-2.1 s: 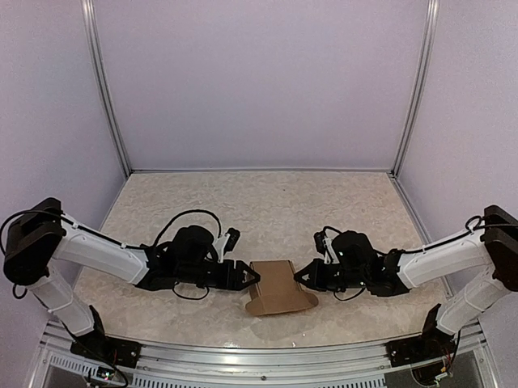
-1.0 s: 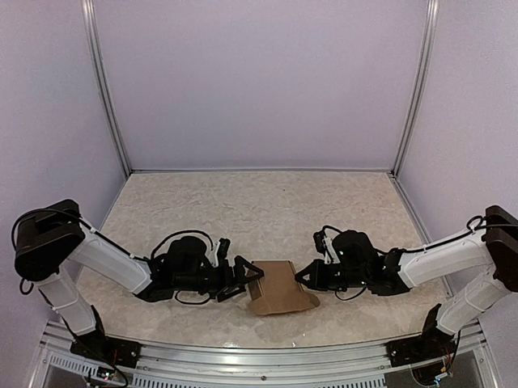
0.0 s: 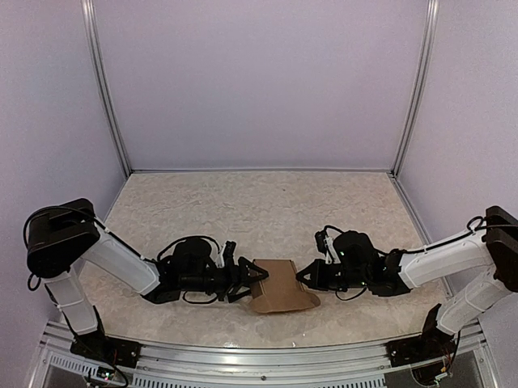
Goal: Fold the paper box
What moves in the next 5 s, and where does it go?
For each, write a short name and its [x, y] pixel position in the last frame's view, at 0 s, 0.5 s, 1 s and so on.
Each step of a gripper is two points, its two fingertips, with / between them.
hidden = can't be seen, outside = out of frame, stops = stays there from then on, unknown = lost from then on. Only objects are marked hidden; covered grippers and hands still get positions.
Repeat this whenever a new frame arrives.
brown cardboard box: [279, 288] [278, 284] [272, 272] [266, 263] [264, 261] [263, 260] [263, 256] [265, 243] [269, 238] [264, 242] [259, 245]
robot's left gripper: [256, 288]/[267, 274] [256, 284]/[265, 274] [248, 269]/[255, 259] [243, 254]/[244, 244] [243, 254]/[243, 245] [243, 253]/[242, 243] [237, 257]/[239, 245] [208, 245]/[220, 242] [196, 250]/[218, 267] [213, 235]/[223, 236] [232, 238]/[233, 234]
robot's right gripper: [298, 276]/[298, 276] [298, 271]/[303, 272] [295, 258]/[313, 260] [290, 251]/[299, 256] [285, 246]/[286, 254] [283, 246]/[283, 254] [282, 242]/[282, 250] [284, 229]/[290, 236] [287, 225]/[294, 235] [283, 228]/[288, 235] [279, 230]/[281, 234]

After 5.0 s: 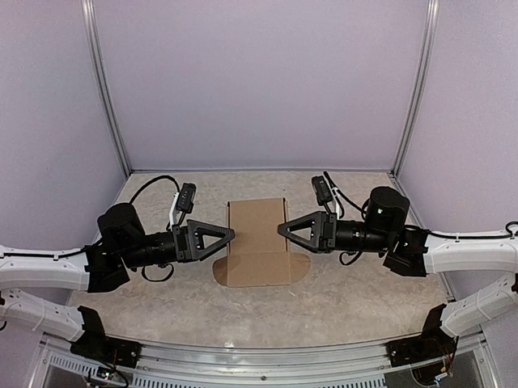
brown cardboard box: [258, 245] [254, 250] [249, 255] [248, 255] [248, 254] [247, 258] [245, 265] [242, 272] [238, 273] [235, 275] [234, 277]
robot's left gripper: [232, 238]/[233, 233] [229, 241]/[228, 237] [224, 238]/[220, 234] [223, 239]/[216, 237] [222, 238]/[217, 237] [220, 239]/[215, 238] [216, 248]/[210, 244] [223, 269]/[217, 259] [220, 269]/[213, 258] [219, 270]/[211, 259] [218, 273]/[208, 261]
robot's right gripper: [279, 230]/[281, 234] [273, 238]/[273, 239] [269, 238]/[269, 239] [269, 235]/[269, 236] [270, 234]/[269, 235] [274, 238]/[277, 233] [299, 248]/[306, 207] [294, 295]/[297, 245] [280, 300]/[281, 270] [264, 292]/[265, 266] [258, 289]/[259, 273]

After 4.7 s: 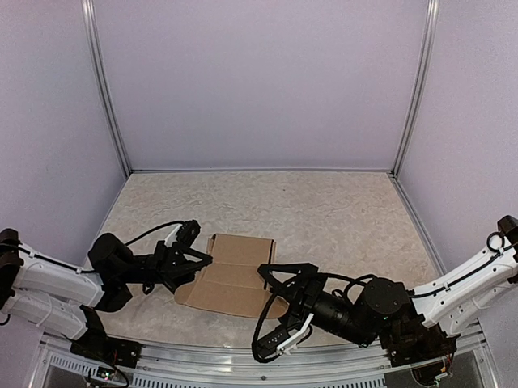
brown cardboard box: [235, 276] [234, 278] [247, 268] [259, 274] [263, 285] [261, 293] [258, 300] [256, 293] [253, 290] stops
robot's left gripper: [219, 272]/[211, 261] [219, 276]/[203, 258] [204, 260]/[186, 250] [196, 269]/[200, 270] [203, 261]/[222, 272] [210, 271]/[226, 283] [221, 279]/[226, 283] [226, 274]/[226, 274] [226, 273]/[226, 273] [226, 274]/[227, 274] [230, 271]/[230, 271]
robot's right gripper: [259, 291]/[260, 269] [258, 288]/[259, 272] [270, 285]/[273, 259] [281, 290]/[283, 262] [282, 311]/[283, 288] [279, 315]/[280, 293] [277, 317]/[278, 295] [273, 313]/[275, 291] [269, 314]/[272, 291] [267, 311]/[272, 289] [265, 308]/[272, 288]

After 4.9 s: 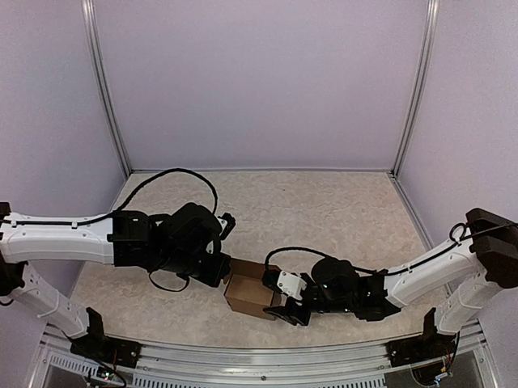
brown cardboard box: [252, 289] [253, 289] [256, 292] stops
robot's left gripper: [228, 272]/[229, 272] [231, 272]/[231, 272] [231, 275]/[231, 275] [233, 281]/[233, 281] [236, 280]/[236, 280] stops
robot's right gripper: [265, 309]/[272, 288] [265, 307]/[273, 287] [265, 306]/[273, 286] [264, 305]/[277, 280] [273, 292]/[290, 265] [284, 278]/[296, 262] [287, 286]/[298, 274] [290, 283]/[292, 280] stops

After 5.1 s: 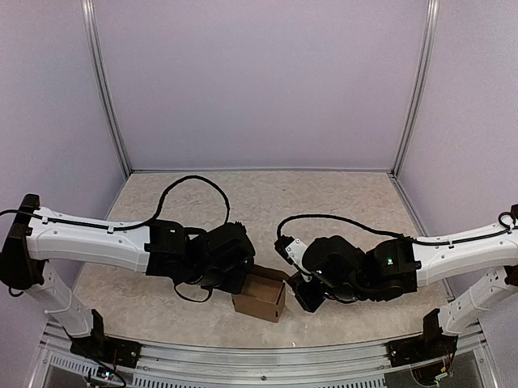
brown cardboard box: [260, 293] [259, 293] [260, 291] [262, 289] [262, 291] [262, 293] [262, 295] [263, 296] [266, 300] [274, 304] [274, 306]
robot's left gripper: [238, 277]/[238, 277] [238, 277]/[238, 277] [237, 280]/[237, 280] [238, 283]/[238, 283] [238, 284]/[239, 284] [239, 284]/[239, 284] [238, 285]/[239, 285] [238, 286]/[239, 286] [242, 287]/[243, 287] [250, 291]/[251, 291] [251, 291]/[251, 291]
robot's right gripper: [289, 283]/[289, 283] [285, 283]/[285, 283] [283, 277]/[283, 277] [282, 272]/[282, 272] [284, 278]/[284, 278] [284, 281]/[284, 281] [283, 283]/[283, 283] [283, 285]/[283, 285] [278, 293]/[289, 290] [283, 284]/[300, 279] [285, 280]/[298, 275]

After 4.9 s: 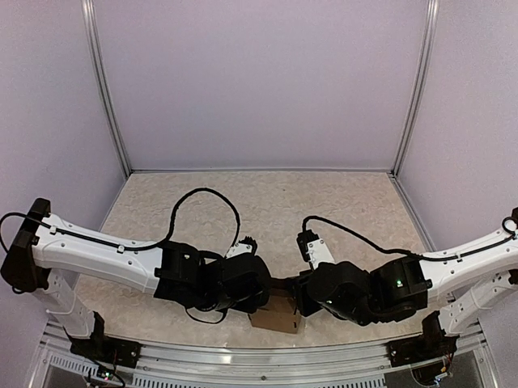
brown cardboard box: [275, 306] [270, 306] [263, 308] [263, 307] [265, 300] [259, 303] [259, 302] [261, 303] [261, 302] [260, 303] [265, 304]
robot's left gripper: [251, 291]/[251, 291] [247, 290]/[248, 290] [243, 287]/[244, 288] [239, 290]/[250, 294] [225, 280]/[238, 284] [226, 255]/[239, 258] [240, 268]/[253, 272] [241, 272]/[251, 275] [238, 276]/[244, 278] [244, 279]/[245, 279] [241, 280]/[250, 282]
robot's right gripper: [285, 281]/[300, 275] [281, 283]/[284, 282] [273, 293]/[274, 292] [274, 291]/[275, 291] [282, 294]/[282, 294] [270, 302]/[270, 302] [263, 308]/[271, 300] [272, 290]/[278, 285] [277, 296]/[277, 296] [269, 304]/[269, 304] [276, 301]/[282, 296]

